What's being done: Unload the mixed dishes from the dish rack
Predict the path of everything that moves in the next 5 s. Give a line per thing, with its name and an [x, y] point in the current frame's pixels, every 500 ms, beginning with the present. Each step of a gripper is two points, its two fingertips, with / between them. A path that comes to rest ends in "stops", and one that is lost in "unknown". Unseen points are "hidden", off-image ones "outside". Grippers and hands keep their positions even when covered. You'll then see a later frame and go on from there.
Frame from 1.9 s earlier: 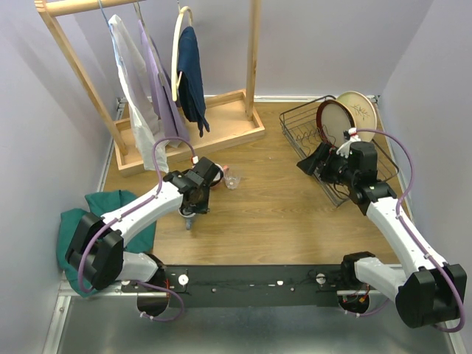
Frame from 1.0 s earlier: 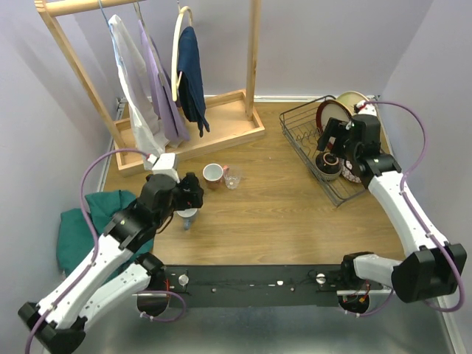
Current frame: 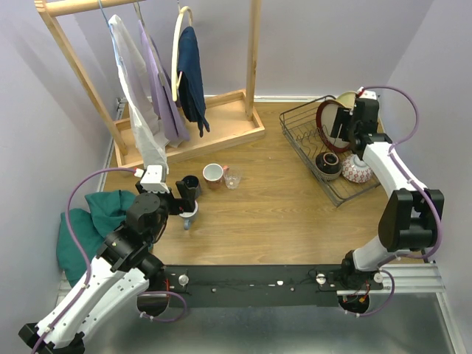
red-rimmed cream plate: [336, 125] [336, 125] [336, 125] [336, 125] [336, 125] [336, 124] [339, 119] [341, 114] [337, 115] [319, 128] [293, 147]
robot's left gripper: [168, 188]/[194, 188] [168, 188]/[194, 188] [168, 188]/[194, 188] [168, 188]/[194, 188] [168, 188]/[194, 188] [168, 188]/[194, 188] [169, 187]/[194, 188] [169, 186]/[195, 187] [171, 187]/[196, 188] [185, 181]/[210, 183] [218, 168]/[239, 168]
robot's right gripper: [336, 130]/[356, 133] [335, 130]/[356, 131] [337, 132]/[357, 129] [338, 125]/[354, 121] [342, 118]/[349, 116] [342, 119]/[347, 116] [346, 112]/[351, 109] [351, 105]/[356, 102] [352, 105]/[358, 104] [338, 122]/[343, 122] [312, 148]/[315, 150]

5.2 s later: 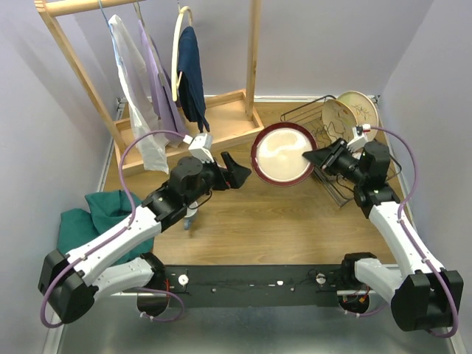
red-rimmed cream plate: [284, 154] [272, 159] [272, 161] [264, 184] [257, 206] [254, 212] [252, 215] stops
robot's left gripper: [230, 170]/[250, 169] [242, 169]/[257, 164] [250, 168]/[250, 168] [244, 186]/[244, 186] [238, 204]/[238, 204] [234, 212]/[234, 212] [224, 216]/[234, 212] [219, 213]/[235, 208] [215, 197]/[235, 195] [188, 187]/[212, 187] [167, 189]/[193, 190]
robot's right gripper: [305, 153]/[307, 155] [293, 159]/[294, 161] [293, 163]/[294, 165] [300, 160]/[314, 168] [306, 165]/[323, 172] [305, 166]/[323, 173] [304, 166]/[322, 174] [305, 167]/[324, 174] [314, 152]/[338, 157] [336, 133]/[363, 137] [345, 116]/[367, 114]

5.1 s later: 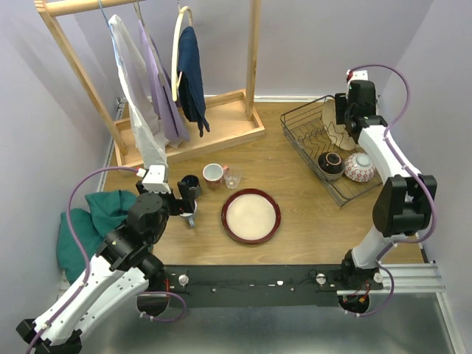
beige plate with orange leaf pattern: [340, 125] [340, 125] [342, 121] [343, 116] [336, 118] [313, 135] [290, 153] [266, 193] [258, 207] [257, 213] [257, 213]
robot's right gripper: [345, 116]/[366, 114] [350, 119]/[354, 117] [350, 118]/[352, 118] [354, 111]/[356, 111] [363, 99]/[364, 98] [340, 115]/[341, 115] [310, 153]/[310, 154] [285, 195]/[286, 195] [275, 205]/[276, 205] [272, 210]/[278, 212] [271, 205]/[285, 208]

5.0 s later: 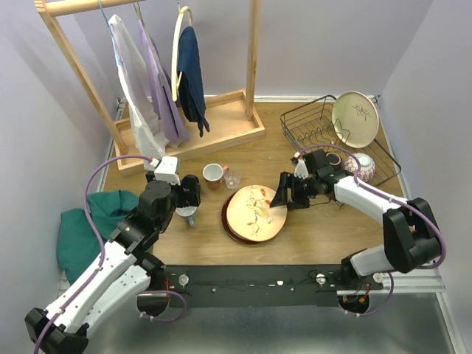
pale green and cream plate with twig motif: [355, 119] [355, 119] [355, 119] [355, 119] [355, 119] [355, 119] [353, 119] [354, 112] [359, 102] [335, 113] [291, 160]
dark brown bowl: [330, 165] [330, 165] [330, 165] [330, 165] [330, 165] [329, 165] [320, 163] stops
red and white patterned bowl: [360, 167] [360, 167] hidden [360, 167] [360, 167] [358, 168] [348, 173] [346, 174] [346, 174] [346, 174] hidden
robot's right gripper: [271, 205]/[285, 208] [268, 204]/[284, 206] [280, 160]/[303, 157] [346, 112]/[371, 113] [365, 112]/[384, 115] [360, 115]/[367, 116] [361, 115]/[364, 115] [360, 108]/[364, 108] [369, 97]/[373, 97] [348, 109]/[351, 108] [299, 157]/[301, 157]

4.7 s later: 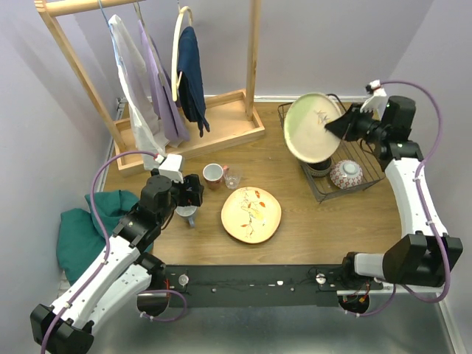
pale green and cream plate with twig motif: [313, 128] [276, 182] [266, 200] [262, 210] [263, 215] [260, 214] [259, 213] [257, 212] [257, 212] [255, 213] [253, 213]
robot's right gripper: [327, 125]/[329, 125] [286, 178]/[287, 179] [276, 197]/[278, 198] [273, 206]/[275, 207] [274, 208]/[282, 211] [271, 206]/[285, 211] [265, 207]/[282, 210] [262, 209]/[283, 210] [264, 213]/[286, 211] [261, 213]/[283, 210] [259, 215]/[282, 211]

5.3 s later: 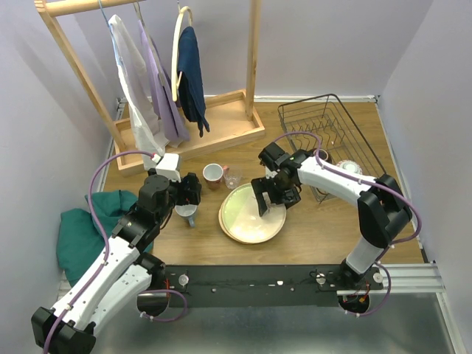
red and white patterned bowl: [346, 174] [346, 174] [346, 174] [346, 174] [346, 174] [346, 174] [347, 174] [351, 173] [351, 173] [352, 173] [356, 173]
robot's right gripper: [261, 214]/[283, 209] [262, 210]/[285, 204] [260, 212]/[282, 206] [260, 198]/[283, 191] [306, 157]/[332, 159] [343, 147]/[366, 157] [343, 143]/[362, 156] [349, 134]/[370, 146] [333, 165]/[357, 172] [346, 167]/[370, 176] [351, 159]/[375, 168]

